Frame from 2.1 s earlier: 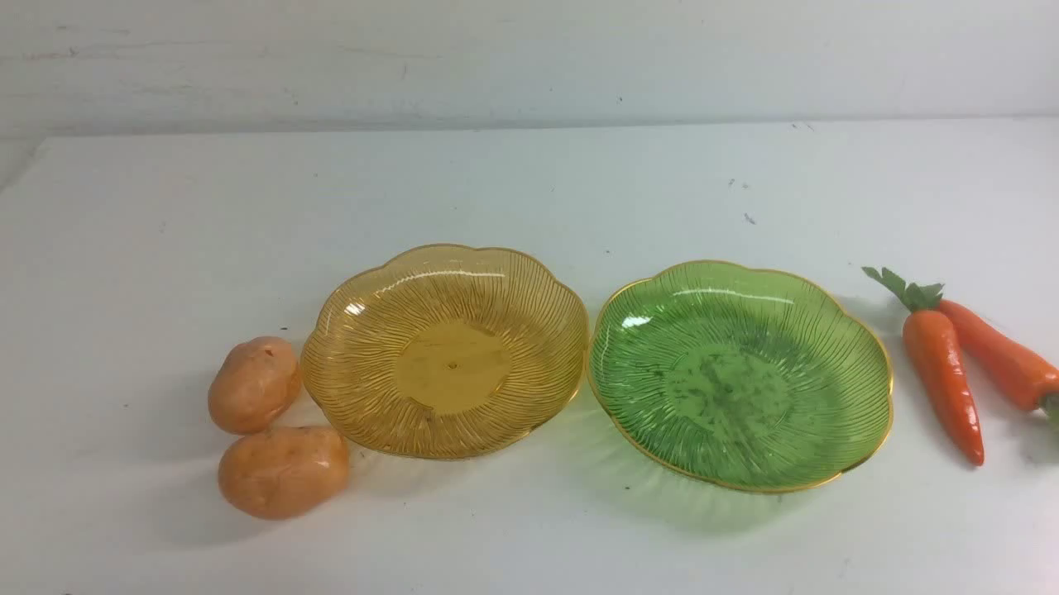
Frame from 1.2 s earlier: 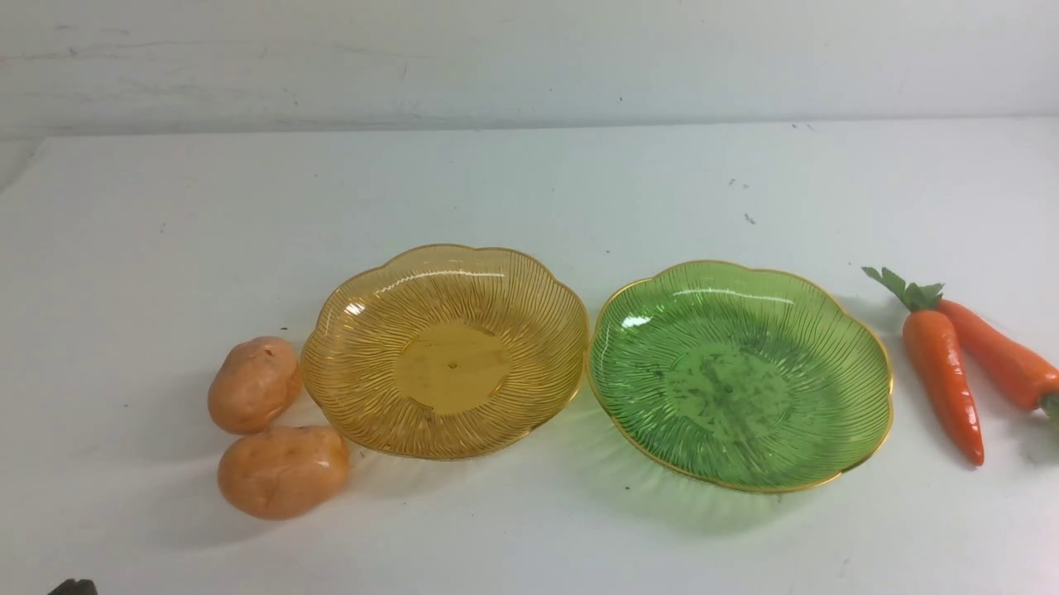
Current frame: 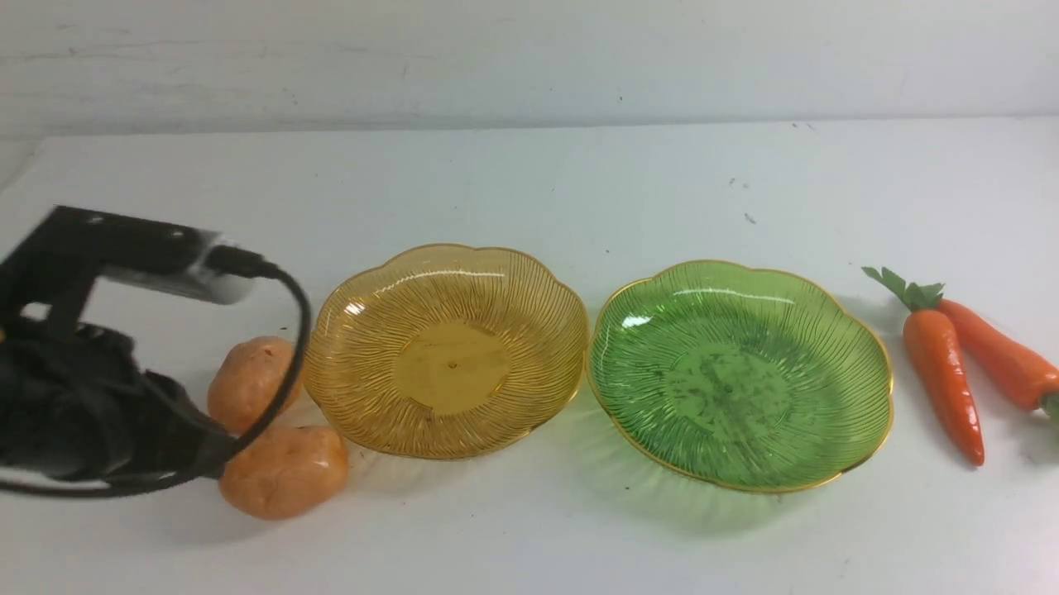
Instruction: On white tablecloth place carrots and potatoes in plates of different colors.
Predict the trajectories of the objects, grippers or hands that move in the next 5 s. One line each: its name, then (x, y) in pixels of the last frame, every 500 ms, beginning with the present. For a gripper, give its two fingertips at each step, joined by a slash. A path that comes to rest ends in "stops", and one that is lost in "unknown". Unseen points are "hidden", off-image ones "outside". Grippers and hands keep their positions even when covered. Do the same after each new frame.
large potato: (283, 471) (283, 471) (283, 471) (280, 477) (282, 476) (351, 372) (419, 372) (446, 370) (436, 371) (431, 373) (428, 376)
small potato: (253, 385) (253, 385) (253, 385) hidden hidden (253, 385) (253, 385) (253, 385) (253, 385) (269, 371) (348, 300)
robot's left gripper: (275, 436)/(275, 436) (287, 422)/(293, 429) (278, 433)/(316, 502) (287, 458)/(316, 505) (261, 458)/(304, 488) (369, 329)/(419, 339) (357, 344)/(434, 360) (214, 348)/(216, 349) (225, 328)/(245, 330) (222, 389)/(276, 401) (309, 286)/(353, 287)
robot's right gripper: outside (1018, 497)/(1018, 497) (1005, 513)/(1005, 513) (1005, 511)/(1005, 511) (1004, 510)/(1004, 510) (1000, 506)/(1000, 506) (998, 505)/(998, 505) (996, 516)/(996, 516) (996, 521)/(996, 521) (994, 533)/(994, 533) (995, 531)/(995, 531)

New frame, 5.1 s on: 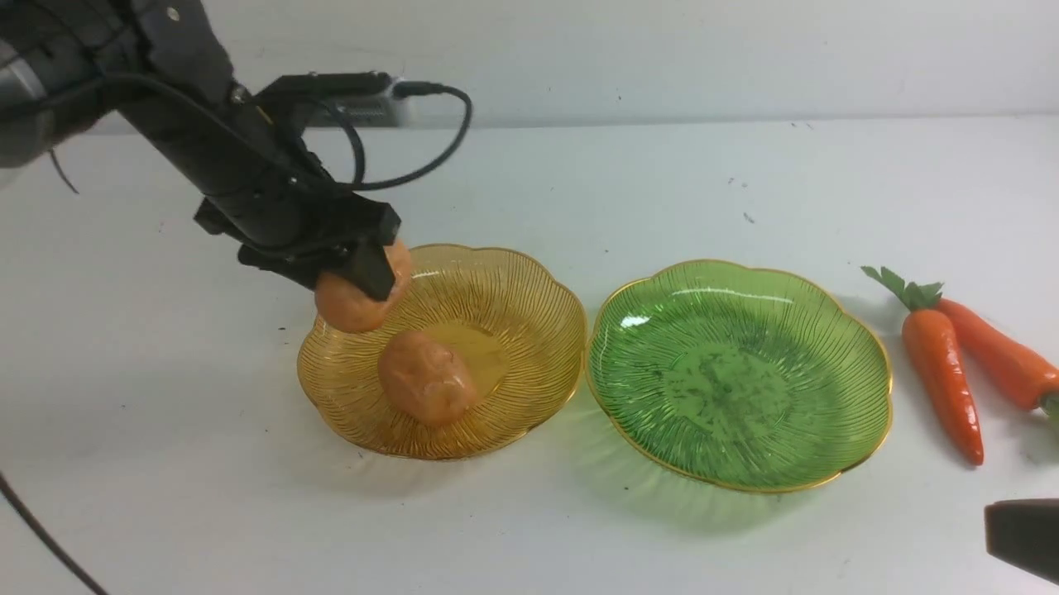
small potato: (364, 286) (364, 322) stops
long carrot with green leaves: (938, 369) (938, 369) (938, 369) (943, 367) (948, 365) (899, 367) (767, 376) (644, 385) stops
carrot with green leaves: (1011, 364) (1011, 364) (1011, 364) (1013, 361) (1015, 359) (1019, 360) (1026, 366) (1033, 372) (1032, 368) (1030, 357) (1028, 347)
robot's left gripper: (347, 288)/(390, 293) (341, 320)/(395, 330) (335, 323)/(405, 333) (356, 230)/(356, 231) (271, 320)/(271, 320) (270, 321)/(270, 321) (281, 320)/(281, 320) stops
robot's right gripper: (995, 530)/(995, 530) (1013, 505)/(1013, 505) outside outside (935, 388)/(995, 401) (931, 397)/(959, 402) (820, 285)/(848, 291) (709, 332)/(781, 333) outside (1027, 341)/outside (1003, 358)/(1048, 378)

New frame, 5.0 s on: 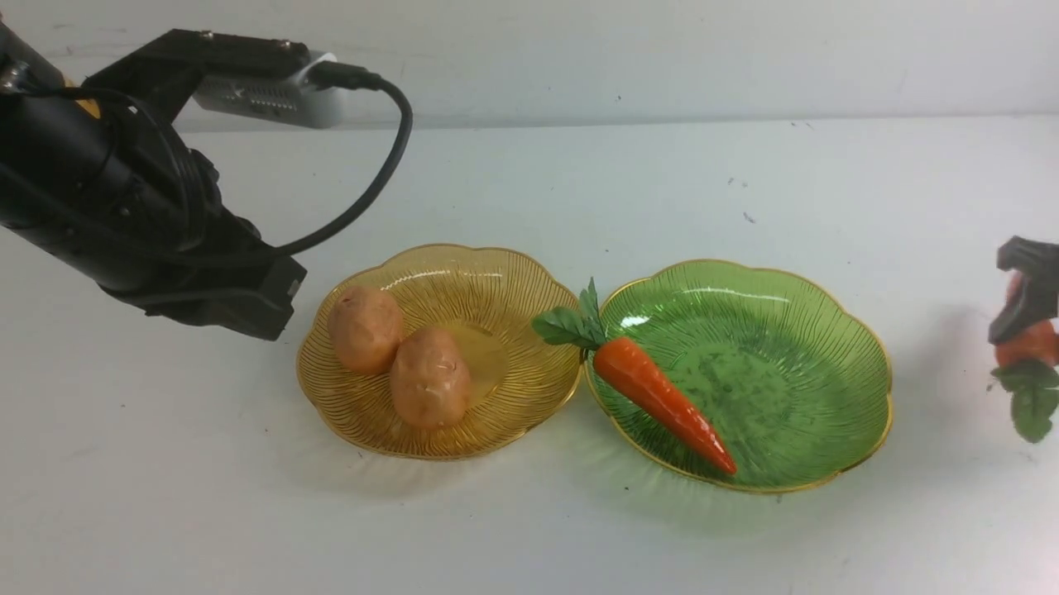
carrot with green leaves: (1028, 347) (932, 360) (837, 374) (741, 387) stops
robot's left gripper: (280, 322)/(280, 322) (280, 322)/(280, 322) (279, 322)/(279, 322) (215, 357)/(215, 357) (110, 530)/(110, 530) (19, 585)/(19, 585) outside outside stops
robot's right gripper: (1003, 358)/(1048, 378) (767, 358)/(809, 357) (771, 296)/(853, 287) outside outside outside outside outside outside outside outside

